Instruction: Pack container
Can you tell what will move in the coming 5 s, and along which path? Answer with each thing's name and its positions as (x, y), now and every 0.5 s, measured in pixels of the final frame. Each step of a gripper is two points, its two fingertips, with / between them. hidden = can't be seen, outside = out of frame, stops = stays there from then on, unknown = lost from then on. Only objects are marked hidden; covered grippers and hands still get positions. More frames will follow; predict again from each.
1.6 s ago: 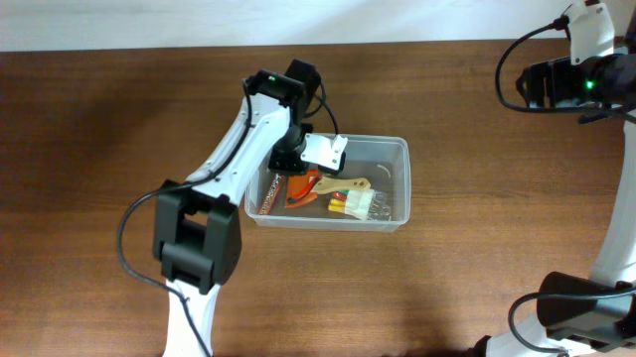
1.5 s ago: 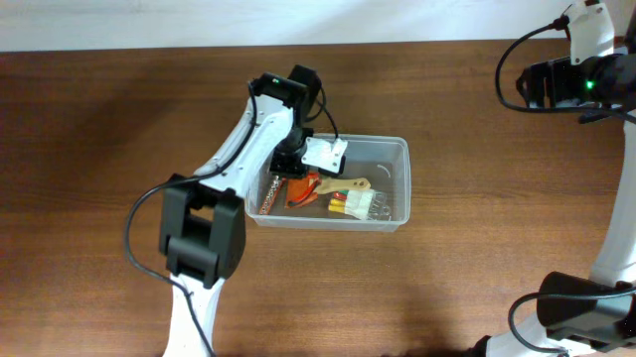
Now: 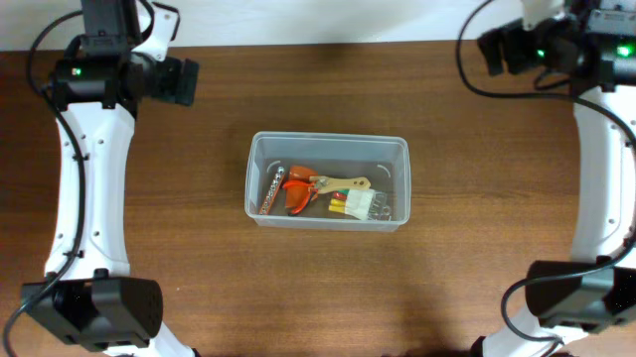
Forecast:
robot's left gripper: (133, 62)/(189, 77) (130, 130)/(187, 139) (117, 205)/(179, 200) (121, 223)/(182, 219) (140, 271)/(195, 271) (140, 275)/(195, 275) (140, 275)/(195, 275) (140, 275)/(195, 275) (140, 275)/(195, 275) (147, 262)/(203, 264) (141, 220)/(200, 216)
robot's right gripper: (482, 44)/(536, 21) (501, 118)/(560, 101) (476, 202)/(536, 191) (467, 225)/(522, 215) (458, 231)/(513, 217) (458, 214)/(520, 205) (445, 219)/(498, 216) stops

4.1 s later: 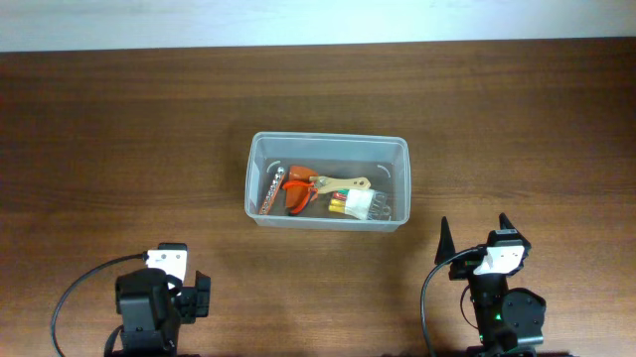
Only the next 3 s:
robot's left gripper: (140, 275)/(195, 275) (156, 249)/(212, 253) (134, 228)/(192, 218) (151, 230)/(205, 222) (158, 228)/(210, 223) stops

